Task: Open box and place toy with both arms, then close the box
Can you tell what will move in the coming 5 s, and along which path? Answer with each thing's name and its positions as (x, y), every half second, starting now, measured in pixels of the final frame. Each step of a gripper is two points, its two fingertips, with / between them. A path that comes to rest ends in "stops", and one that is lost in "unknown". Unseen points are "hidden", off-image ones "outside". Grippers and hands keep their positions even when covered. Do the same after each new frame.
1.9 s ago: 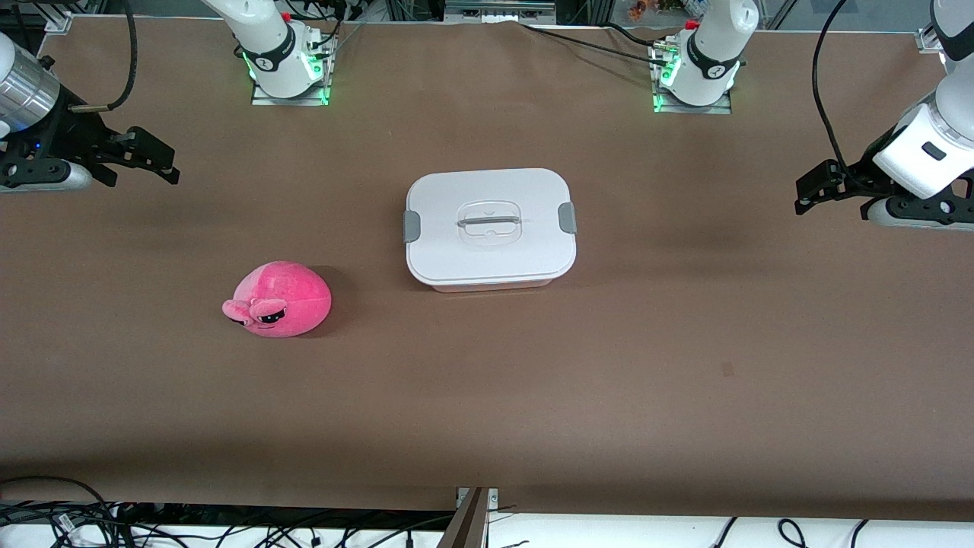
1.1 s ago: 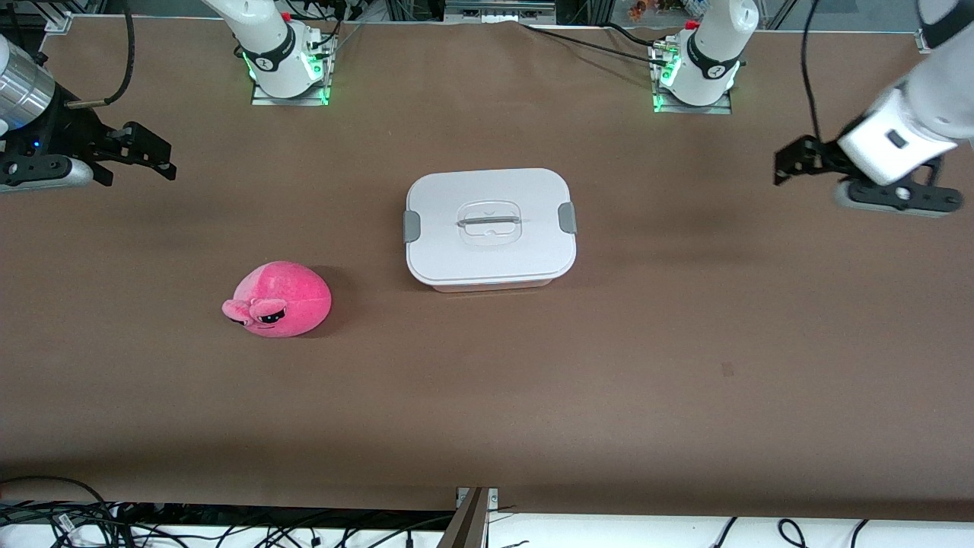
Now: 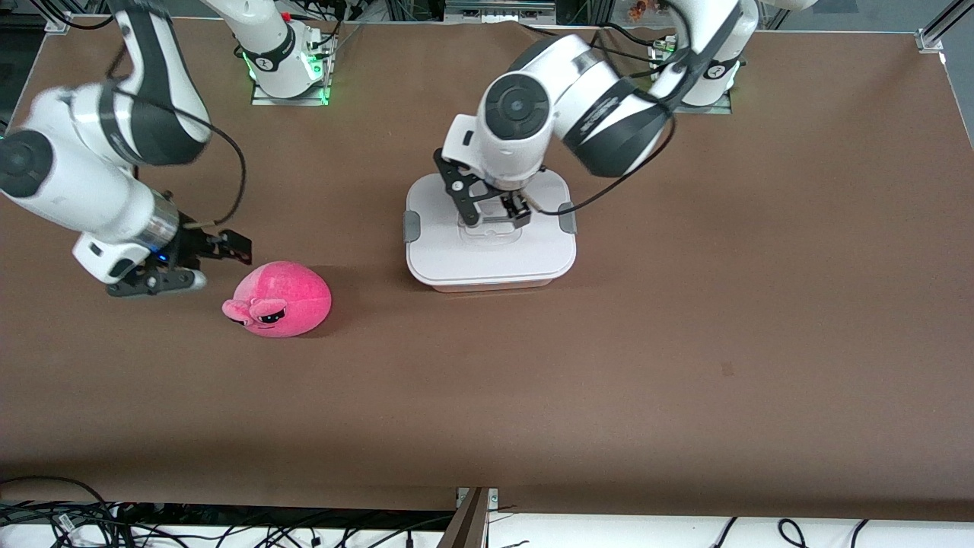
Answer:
white box lid with handle: (490, 225) (490, 225) (490, 225) (496, 215) (511, 188) (586, 192) (692, 211) (790, 228) (793, 230) (793, 230) (801, 230)
pink plush toy: (280, 298) (280, 298) (283, 300) (284, 299) (283, 294) (326, 273) (389, 245) (450, 220) (459, 226) (463, 242) (476, 245)
robot's left gripper: (493, 171)/(514, 214) (479, 189)/(489, 231) (489, 207)/(495, 232) (491, 218)/(491, 221) (495, 189)/(495, 193) (613, 167)/(614, 171) (765, 201)/(767, 206) (793, 217)/(795, 221) (797, 218)/(799, 222) (798, 218)/(799, 222) (806, 220)/(808, 224)
robot's right gripper: (199, 267)/(247, 261) (235, 295)/(278, 289) (255, 301)/(279, 298) (264, 301)/(272, 299) (262, 297)/(266, 295) (299, 271)/(303, 268) (409, 216)/(412, 212) (455, 204)/(457, 200) (467, 212)/(468, 208) (469, 239)/(469, 235) (491, 269)/(500, 242)

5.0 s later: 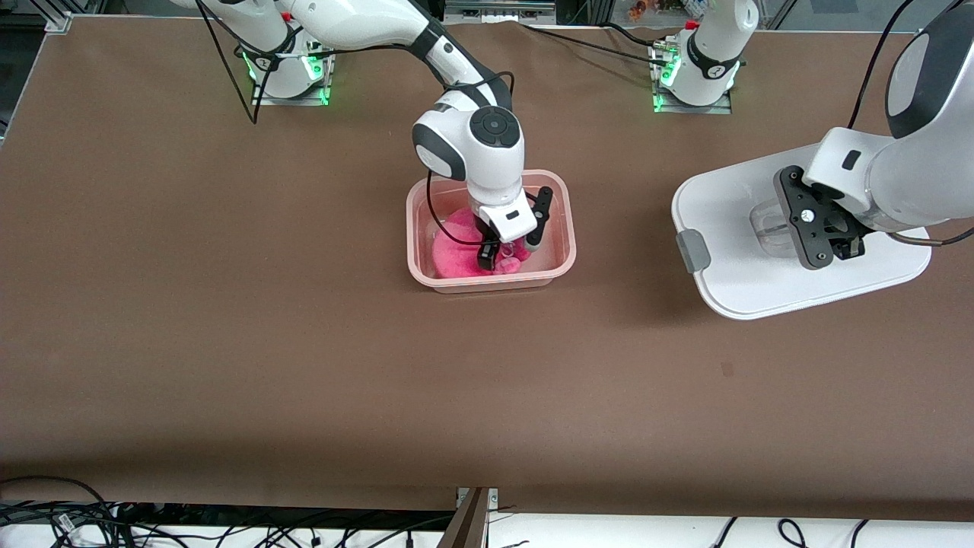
white box lid with handle: (801, 230) (796, 229) (759, 222) (655, 233) (551, 243) (499, 244) (496, 237) (495, 233) (491, 229) stops
robot's left gripper: (807, 220)/(808, 224) (805, 220)/(807, 224) (773, 214)/(774, 219) (645, 232)/(645, 236) (513, 241)/(513, 245) (504, 238)/(505, 241) (499, 228)/(499, 231) (493, 222)/(494, 225) stops
robot's right gripper: (490, 269)/(498, 242) (491, 267)/(511, 232) (316, 251)/(366, 218) (151, 210)/(213, 190) (93, 163)/(152, 153) (91, 182)/(153, 175) (90, 185)/(153, 179) (86, 185)/(149, 179) (83, 184)/(146, 179) (75, 182)/(138, 178) (73, 184)/(136, 180)

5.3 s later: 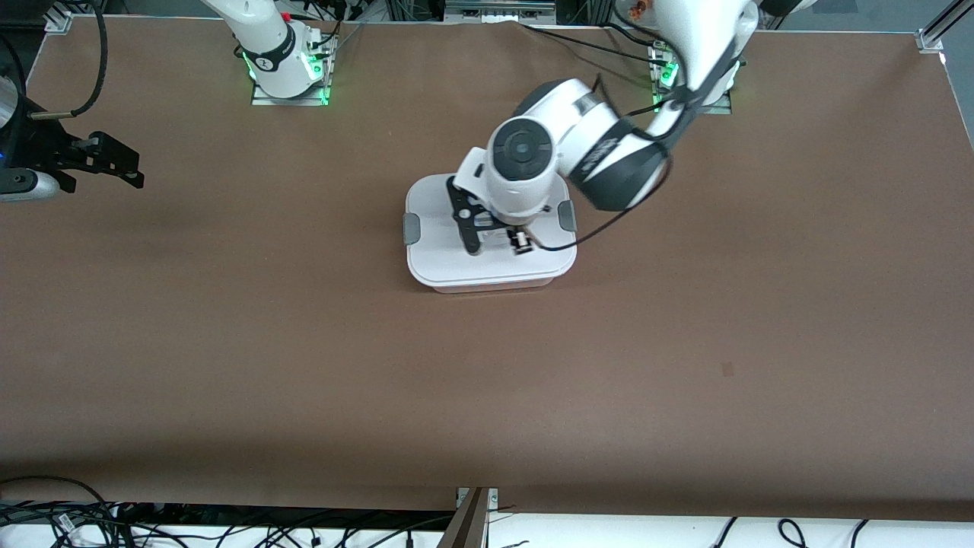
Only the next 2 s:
robot's left gripper: (507, 211)/(517, 242) (632, 221)/(670, 266) (755, 211)/(815, 241) (785, 197)/(848, 206) (785, 199)/(848, 206)

